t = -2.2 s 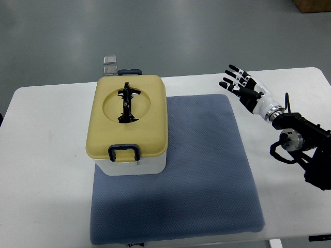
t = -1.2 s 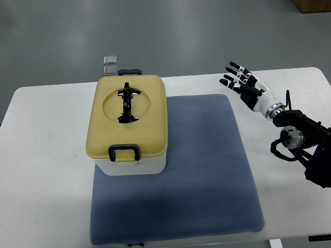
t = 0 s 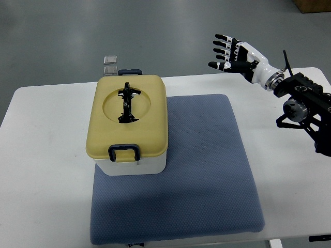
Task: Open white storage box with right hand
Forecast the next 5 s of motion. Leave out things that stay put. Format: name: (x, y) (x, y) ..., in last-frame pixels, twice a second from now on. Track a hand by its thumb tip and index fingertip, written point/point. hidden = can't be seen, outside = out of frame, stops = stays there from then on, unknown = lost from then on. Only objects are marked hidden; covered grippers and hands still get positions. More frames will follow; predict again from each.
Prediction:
white and black robot hand: (209, 64)/(216, 57) (189, 65)/(193, 46) (174, 80)/(162, 50) (159, 94)/(126, 62) (146, 99)/(104, 72) (136, 107)/(88, 87) (136, 113)/(90, 100) (135, 110)/(102, 103) (132, 106)/(112, 105) (131, 105)/(112, 108) (126, 105)/(112, 109)

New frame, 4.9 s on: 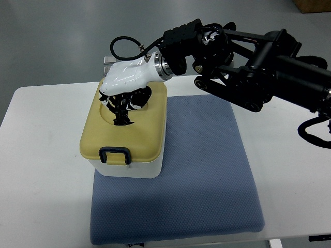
yellow lid with black handle: (125, 119) (117, 117) (131, 94) (150, 66) (192, 78) (239, 99) (239, 114) (220, 118) (208, 121) (215, 125) (218, 126)
white and black robot hand: (127, 107)/(113, 111) (120, 98)/(106, 103) (140, 73)/(126, 75) (166, 42)/(153, 41) (208, 55)/(195, 54) (253, 79)/(240, 80) (250, 95)/(237, 94) (229, 99)/(216, 98) (219, 103)/(206, 101) (226, 114)/(208, 109) (224, 115)/(205, 104)

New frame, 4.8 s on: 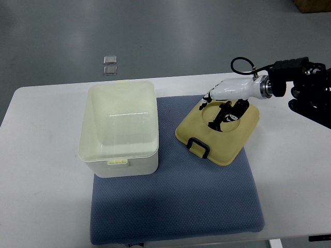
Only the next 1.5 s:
white and black robot hand: (224, 120)/(200, 109) (225, 106)/(211, 97) (225, 91)/(223, 85) (226, 77)/(234, 73)

